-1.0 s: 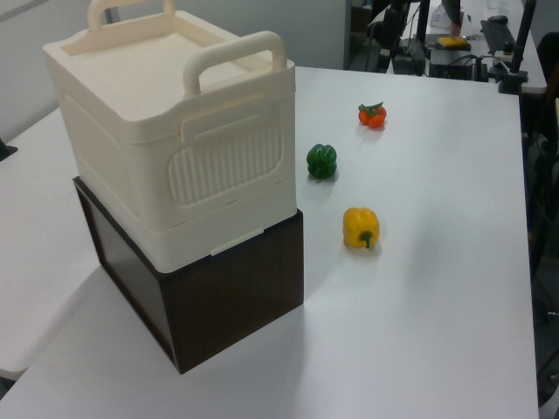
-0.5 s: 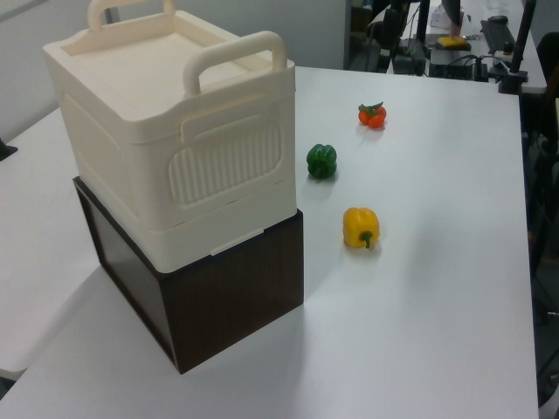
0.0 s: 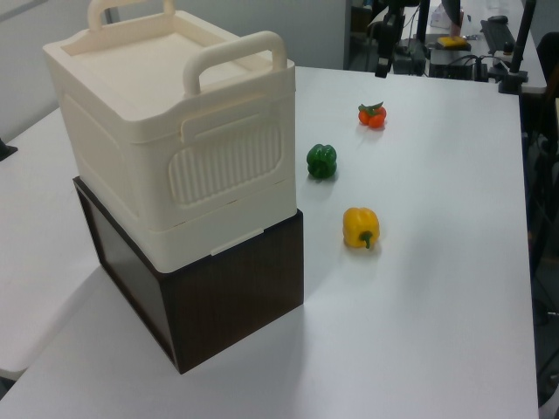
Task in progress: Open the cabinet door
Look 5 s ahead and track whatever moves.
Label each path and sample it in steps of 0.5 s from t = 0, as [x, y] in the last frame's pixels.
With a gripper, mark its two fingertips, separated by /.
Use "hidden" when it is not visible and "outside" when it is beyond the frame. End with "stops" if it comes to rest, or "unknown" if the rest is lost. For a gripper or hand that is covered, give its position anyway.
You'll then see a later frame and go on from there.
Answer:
cream plastic cabinet door: hidden hidden hidden hidden hidden hidden hidden hidden [262, 105] [270, 98] [275, 85]
gripper: [387, 73]/[383, 78] [363, 89]/[363, 92] [328, 106]/[334, 112] [305, 117]/[312, 123] [293, 117]/[300, 124] [282, 117]/[289, 124] [279, 123]/[284, 127] [281, 123]/[285, 127] [308, 112]/[313, 116] [331, 99]/[334, 102] [346, 77]/[346, 77]

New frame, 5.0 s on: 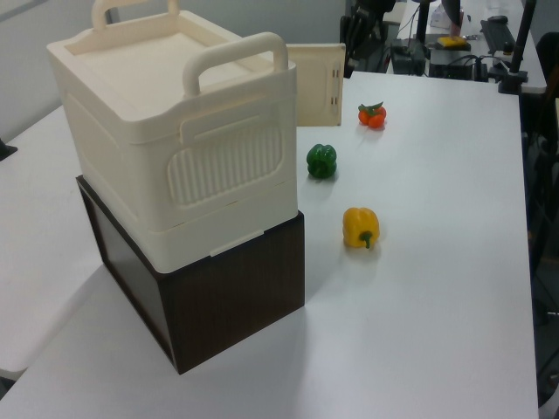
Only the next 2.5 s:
cream plastic cabinet door: [275, 86] [266, 74] [257, 69] stops
gripper: [346, 77]/[346, 77] [335, 57]/[336, 58] [359, 48]/[364, 58] [404, 37]/[407, 44] [420, 40]/[410, 48] [400, 49]/[389, 58]

